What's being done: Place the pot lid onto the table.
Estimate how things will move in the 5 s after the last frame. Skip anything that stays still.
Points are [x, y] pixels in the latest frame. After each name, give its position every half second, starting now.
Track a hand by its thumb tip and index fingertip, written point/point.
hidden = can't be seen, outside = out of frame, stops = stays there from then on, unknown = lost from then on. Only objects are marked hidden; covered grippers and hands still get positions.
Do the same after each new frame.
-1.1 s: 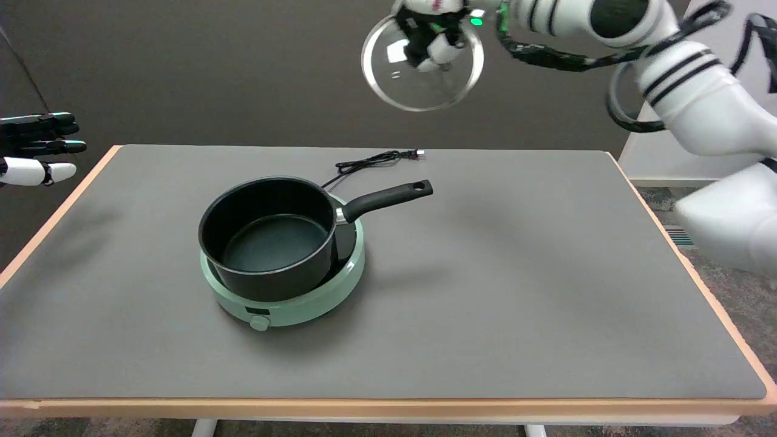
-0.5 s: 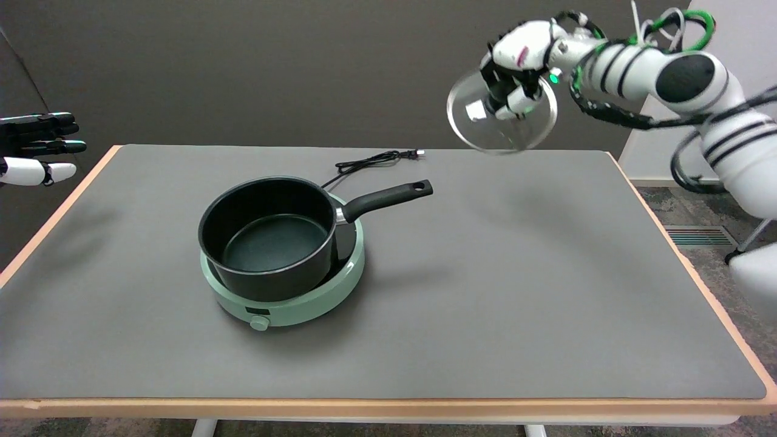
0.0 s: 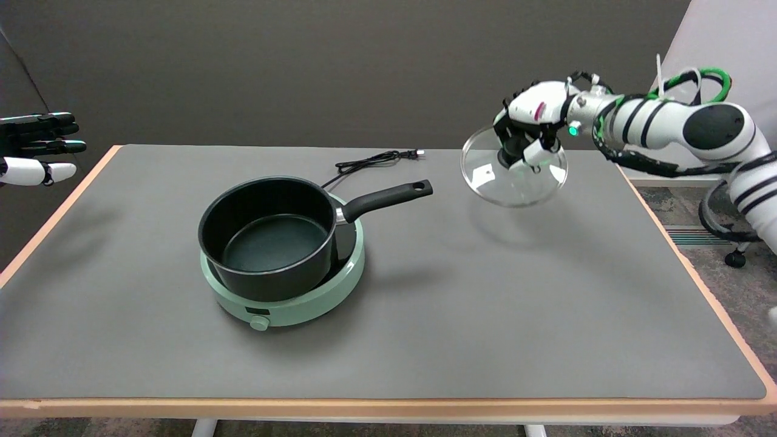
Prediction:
glass pot lid: [515, 165] [511, 202] [511, 218] [504, 212] [488, 203] [483, 198] [481, 199] [479, 202] [479, 206] stops
right robot hand: [512, 168]/[505, 158] [510, 204]/[501, 194] [509, 219]/[501, 209] [501, 214]/[494, 204] [484, 204]/[478, 195] [479, 200]/[472, 190] [476, 201]/[470, 190] [476, 202]/[470, 191] [478, 203]/[469, 191] [479, 204]/[468, 191] [476, 203]/[461, 178]

